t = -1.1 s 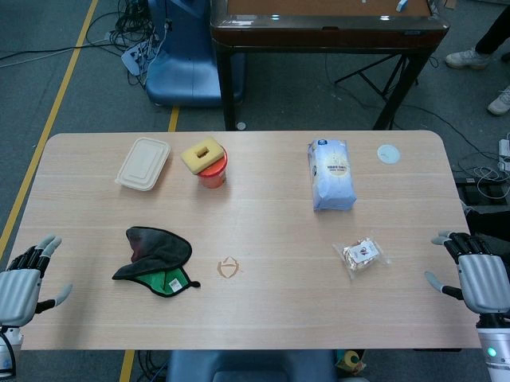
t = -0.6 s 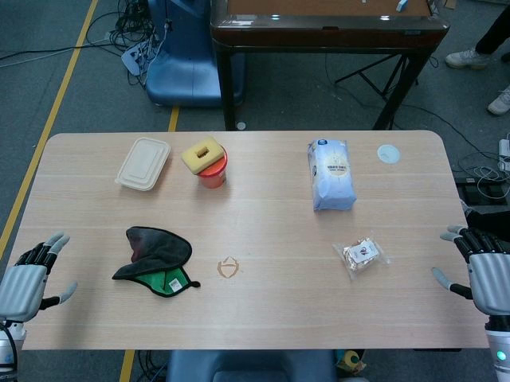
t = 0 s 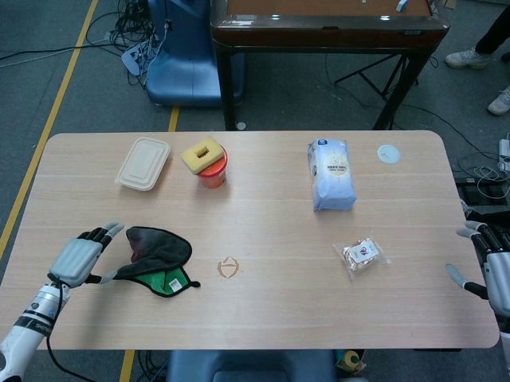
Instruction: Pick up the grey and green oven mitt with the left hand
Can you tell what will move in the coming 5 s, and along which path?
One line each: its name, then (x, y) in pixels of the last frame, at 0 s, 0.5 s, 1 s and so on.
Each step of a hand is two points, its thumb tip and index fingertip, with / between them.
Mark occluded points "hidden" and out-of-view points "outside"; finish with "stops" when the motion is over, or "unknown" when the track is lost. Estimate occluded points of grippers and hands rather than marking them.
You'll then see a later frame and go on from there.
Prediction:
grey and green oven mitt: (158, 261) (158, 261) (158, 261) (160, 261) (163, 262) (185, 267) (220, 274) (226, 270) (205, 259) (217, 283) (233, 295)
left robot hand: (116, 272)/(124, 225) (139, 277)/(148, 231) (149, 281)/(156, 235) (152, 277)/(157, 241) (157, 271)/(158, 248) (180, 274)/(182, 254) (215, 282)/(220, 260) (223, 275)/(230, 257) (201, 263)/(208, 247) (215, 289)/(224, 271) (230, 299)/(238, 280)
right robot hand: (446, 265)/(456, 232) (450, 268)/(460, 235) (453, 269)/(462, 237) (455, 270)/(464, 238) (457, 271)/(467, 238) (457, 271)/(467, 239) (456, 271)/(466, 239) (458, 272)/(469, 239) (454, 271)/(465, 239) (455, 273)/(466, 240) (460, 275)/(472, 242)

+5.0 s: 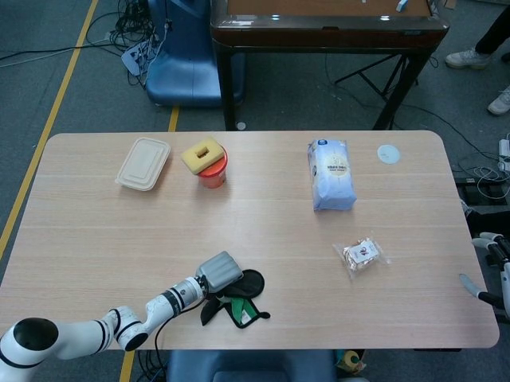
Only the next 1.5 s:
grey and green oven mitt: (233, 295) (212, 256) (190, 231) (190, 228)
left robot hand: (230, 299)/(238, 280) (211, 261)/(212, 244) (189, 232)/(188, 210) (186, 224)/(186, 179)

